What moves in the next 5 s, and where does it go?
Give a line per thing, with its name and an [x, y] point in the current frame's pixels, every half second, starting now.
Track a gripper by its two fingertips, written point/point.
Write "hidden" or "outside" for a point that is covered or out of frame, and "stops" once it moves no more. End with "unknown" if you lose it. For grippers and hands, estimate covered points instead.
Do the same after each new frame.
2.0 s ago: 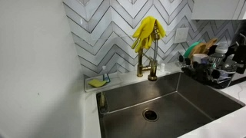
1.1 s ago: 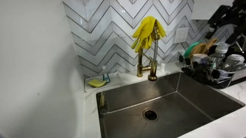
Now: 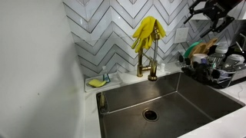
yellow rubber glove: [147, 29] [147, 29] [147, 29] [147, 29] [147, 29] [147, 29] [147, 29] [147, 29] [148, 27] [149, 23] [148, 21]
gripper: [200, 37]/[185, 25] [198, 37]/[183, 24] [184, 36]/[172, 20] [177, 34]/[168, 19] [171, 33]/[165, 20] [166, 35]/[161, 23] [161, 34]/[158, 26] [158, 29]/[158, 29] [162, 21]/[161, 21] [162, 11]/[162, 11] [157, 2]/[157, 2]

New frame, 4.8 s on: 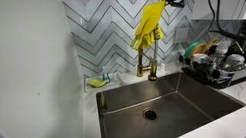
yellow rubber glove: [149, 21] [147, 20] [150, 20] [158, 23] [180, 34] [195, 41] [198, 47] [189, 51] [186, 52] [184, 49] [179, 41]
gripper: [160, 5]/[160, 5] outside outside outside [183, 5]/[183, 5] [204, 21]/[203, 21] [204, 24]/[204, 23] [194, 33]/[194, 33] [190, 36]/[190, 36] [189, 31]/[189, 31] [184, 25]/[184, 24]

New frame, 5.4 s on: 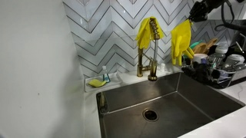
yellow rubber glove: [181, 41] [177, 38] [173, 37] [170, 38] [167, 40] [164, 42] [163, 46] [160, 51] [158, 55] [157, 55] [155, 55]
gripper: [185, 24]/[185, 24] [183, 22]/[183, 22] [178, 19]/[178, 19] [178, 21]/[178, 21] [167, 24]/[167, 24] [166, 25]/[166, 25] [165, 29]/[165, 29] [162, 35]/[162, 35] [159, 40]/[159, 40] [154, 41]/[154, 41] [153, 41]/[153, 41]

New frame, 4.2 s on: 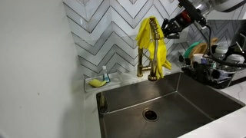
yellow rubber glove: [158, 56] [156, 55] [155, 55] [152, 55] [150, 56] [147, 56] [145, 57] [145, 58] [143, 58] [141, 58] [140, 57]
yellow rubber glove: [147, 32] [146, 32] [146, 32] [145, 32] [144, 32] [143, 32] [142, 32] [142, 32] [141, 32] [138, 31] [137, 31]
gripper: [157, 40]/[157, 40] [153, 42]/[153, 42] [153, 41]/[153, 41] [148, 41]/[148, 40] [144, 38]/[144, 37] [140, 43]/[140, 43] [137, 49]/[136, 49] [136, 49]/[136, 49] [133, 51]/[133, 50] [129, 51]/[129, 51] [128, 51]/[128, 50]

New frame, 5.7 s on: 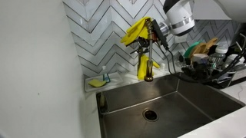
yellow rubber glove: [136, 30] [136, 30] [137, 30] [139, 30] [140, 31] [141, 33] [144, 33] [147, 34] stops
gripper: [130, 54]/[126, 47] [134, 55]/[127, 43] [134, 51]/[129, 42] [138, 50]/[133, 41] [144, 50]/[137, 38] [147, 49]/[139, 38] [147, 49]/[140, 38] [154, 51]/[147, 41] [157, 48]/[152, 40] [159, 47]/[153, 39] [161, 44]/[154, 34]

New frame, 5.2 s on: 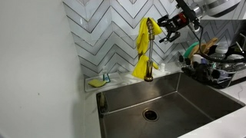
gripper: [159, 42]/[153, 31] [158, 41]/[152, 29] [152, 40]/[147, 27] [146, 35]/[145, 29] [149, 29]/[148, 29] [155, 28]/[154, 27] [160, 36]/[157, 28] [164, 37]/[158, 26] [163, 36]/[157, 26] [157, 33]/[155, 29] [158, 30]/[158, 30]

